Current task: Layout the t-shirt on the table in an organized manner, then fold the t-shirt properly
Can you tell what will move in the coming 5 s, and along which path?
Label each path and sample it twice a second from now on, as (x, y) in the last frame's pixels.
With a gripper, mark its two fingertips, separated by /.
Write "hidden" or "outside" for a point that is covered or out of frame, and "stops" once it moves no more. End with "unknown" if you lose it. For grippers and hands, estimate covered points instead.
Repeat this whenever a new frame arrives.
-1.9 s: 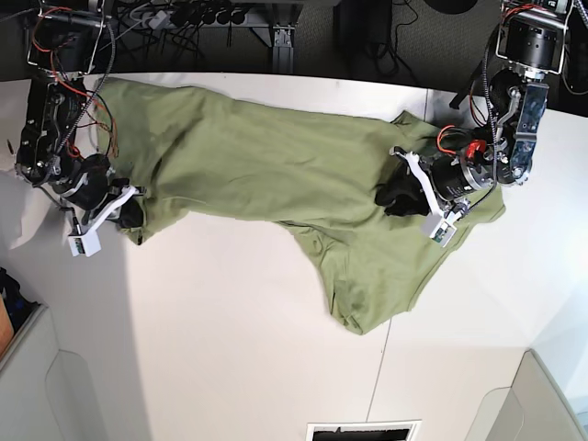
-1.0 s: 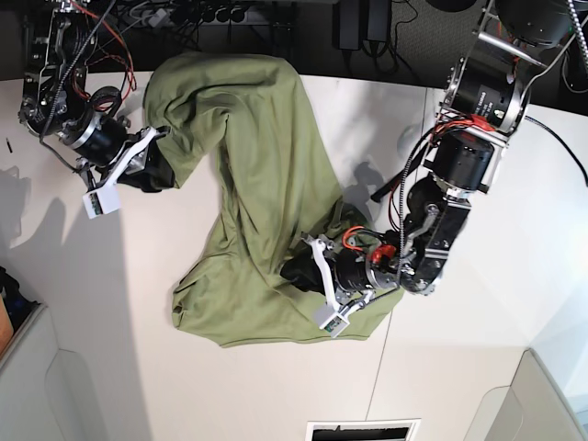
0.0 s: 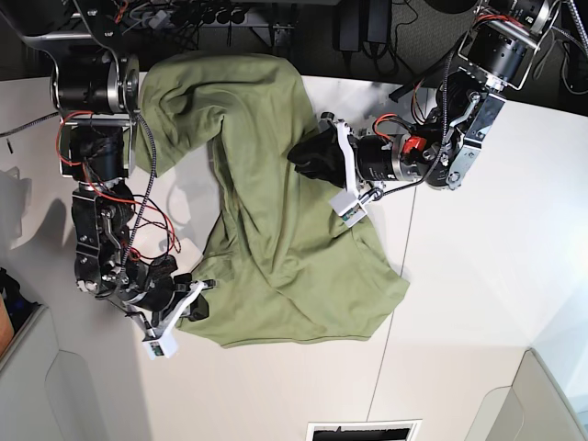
green t-shirt: (266, 209) (266, 209) (275, 213) (284, 217) (284, 217) (271, 213) (257, 209) (257, 230) (258, 243) stops
robot's left gripper: (296, 165)/(287, 152) (308, 189)/(298, 176) (300, 279)/(288, 269) (298, 306)/(286, 296) (287, 318)/(276, 309) (363, 226)/(355, 209) (359, 120)/(354, 108) (386, 200)/(381, 192) (422, 277)/(407, 258) (465, 187)/(449, 167) (464, 160)/(446, 143)
robot's right gripper: (207, 316)/(207, 316) (219, 278)/(219, 278) (196, 263)/(196, 263) (219, 215)/(219, 215) (189, 187)/(189, 187) (154, 263)/(154, 263) (171, 257)/(170, 257) (164, 232)/(164, 232) (160, 240)/(160, 240) (122, 231)/(118, 232) (113, 169)/(105, 170)

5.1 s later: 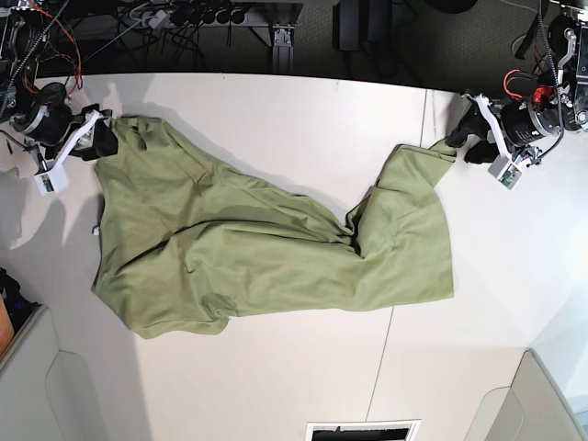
green t-shirt: (259, 243) (259, 243) (259, 240) (259, 240) (261, 240) (263, 239) (264, 238) (261, 223) (258, 201) (259, 195) (259, 196)
robot's left gripper: (461, 160)/(443, 144) (433, 151)/(430, 149) (433, 152)/(431, 151) (433, 156)/(431, 155) (486, 224)/(484, 223) (484, 204)/(482, 203) (480, 199)/(478, 198) (492, 184)/(490, 183) (479, 104)/(478, 103) (478, 91)/(466, 81) (559, 227)/(544, 221)
robot's right gripper: (117, 156)/(103, 160) (114, 133)/(91, 138) (154, 127)/(133, 130) (146, 133)/(146, 133) (74, 178)/(74, 178) (137, 133)/(113, 137) (160, 134)/(154, 134) (72, 150)/(70, 150) (70, 152)/(50, 152) (86, 221)/(85, 221) (128, 213)/(128, 213)

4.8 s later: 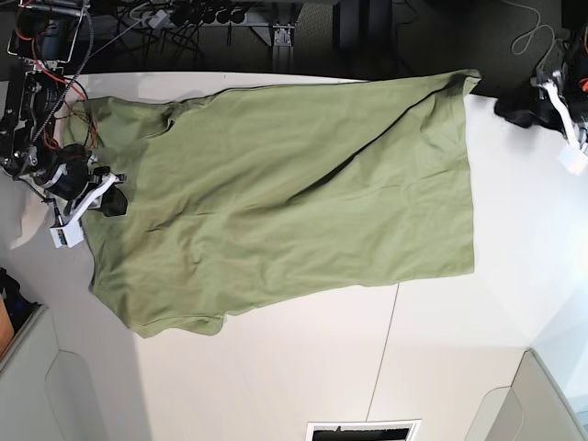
green t-shirt: (259, 195) (260, 197) (263, 207) (266, 225) (265, 233) (265, 233) (265, 233) (265, 233) (264, 233) (260, 229) (256, 225)
robot's left gripper: (509, 123)/(496, 114) (471, 218)/(470, 218) (413, 249)/(412, 248) (407, 290)/(406, 289) (420, 304)/(420, 303) (427, 227)/(420, 219) (419, 206)/(412, 198) (423, 209)/(416, 201) (415, 203)/(408, 195) (421, 196)/(414, 189) (435, 205)/(424, 194)
robot's right gripper: (124, 216)/(124, 216) (130, 216)/(130, 216) (129, 210)/(128, 210) (115, 229)/(115, 229) (112, 278)/(111, 278) (93, 169)/(88, 170) (103, 157)/(80, 162) (109, 167)/(95, 171) (103, 160)/(102, 161) (92, 113)/(92, 113) (94, 127)/(71, 135)

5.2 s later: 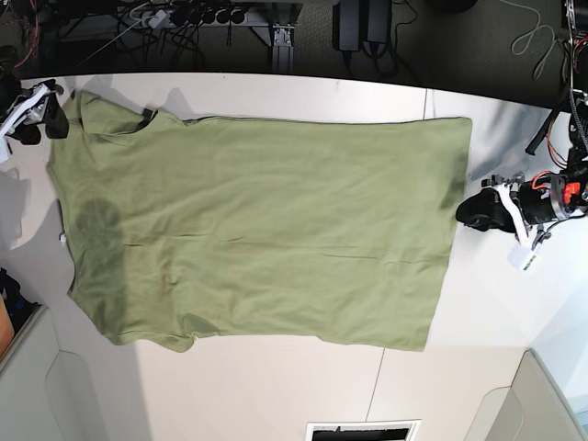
green t-shirt: (256, 225) (256, 225) (256, 224) (255, 224) (254, 223) (246, 248) (243, 261) (243, 262) (243, 262) (244, 258) (247, 233)
robot's left gripper: (466, 222)/(455, 214) (496, 146)/(483, 140) (468, 138)/(455, 133) (459, 135)/(452, 132) (450, 148)/(448, 147) (469, 200)/(467, 200) (438, 224)/(436, 223) (461, 220)/(447, 214) (460, 244)/(455, 242) (393, 224)/(391, 223) (387, 187)/(385, 185)
robot's right gripper: (62, 138)/(38, 142) (46, 112)/(23, 110) (56, 131)/(35, 126) (94, 127)/(75, 123) (85, 129)/(85, 129) (61, 191)/(60, 191) (82, 215)/(72, 212) (45, 214)/(29, 206) (32, 210)/(32, 210) (88, 237)/(88, 237) (118, 186)/(118, 186)

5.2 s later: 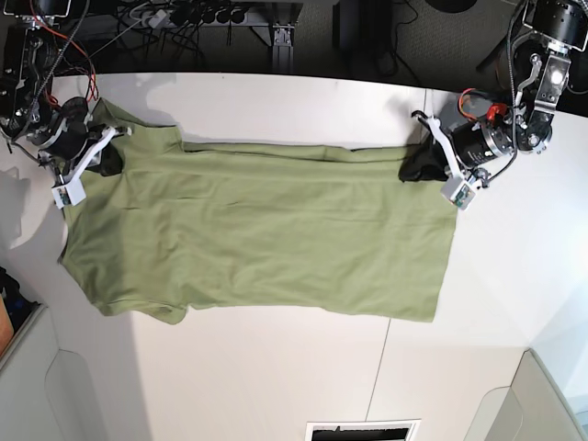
green t-shirt: (248, 223) (250, 192) (253, 187) (254, 187) (254, 187) (254, 186) (250, 169) (241, 150) (236, 143) stops
robot's left gripper: (392, 159)/(391, 157) (395, 126)/(393, 124) (439, 195)/(425, 181) (473, 269)/(453, 261) (437, 285)/(419, 280) (415, 283)/(414, 282) (432, 257)/(431, 256) (421, 183)/(420, 182) (426, 165)/(425, 164) (425, 197)/(409, 182) (386, 224)/(369, 198)
robot's right gripper: (118, 166)/(118, 166) (111, 134)/(111, 134) (88, 196)/(81, 197) (66, 266)/(50, 260) (76, 257)/(61, 250) (83, 249)/(82, 249) (51, 237)/(51, 236) (53, 201)/(52, 201) (36, 184)/(36, 184) (46, 177)/(45, 177) (46, 181)/(45, 180)

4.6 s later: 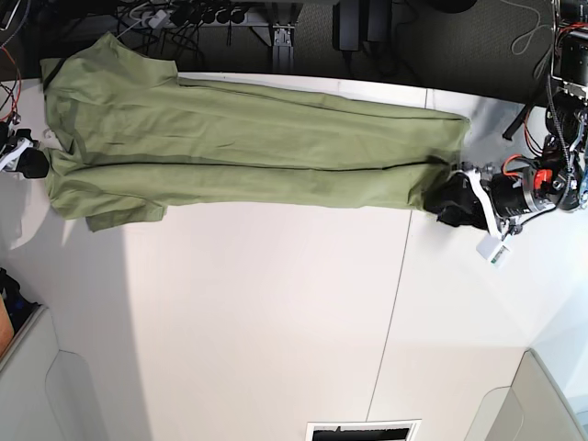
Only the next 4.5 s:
green t-shirt: (237, 144) (236, 144) (235, 152) (233, 161) (231, 169) (231, 170) (231, 171) (233, 173) (239, 183) (244, 193)
robot's left gripper: (436, 217)/(420, 203) (331, 184)/(319, 155) (235, 98)/(235, 96) (195, 114)/(194, 112) (203, 157)/(202, 155) (202, 157)/(202, 156) (203, 158)/(202, 156) (206, 161)/(205, 159) (214, 171)/(213, 169) (214, 170)/(213, 168)
robot's right gripper: (45, 177)/(45, 177) (48, 179)/(48, 179) (52, 178)/(51, 178) (56, 180)/(56, 179) (58, 172)/(58, 172) (46, 151)/(46, 151) (54, 139)/(36, 140) (21, 167)/(21, 167) (72, 118)/(72, 119) (84, 143)/(84, 143)

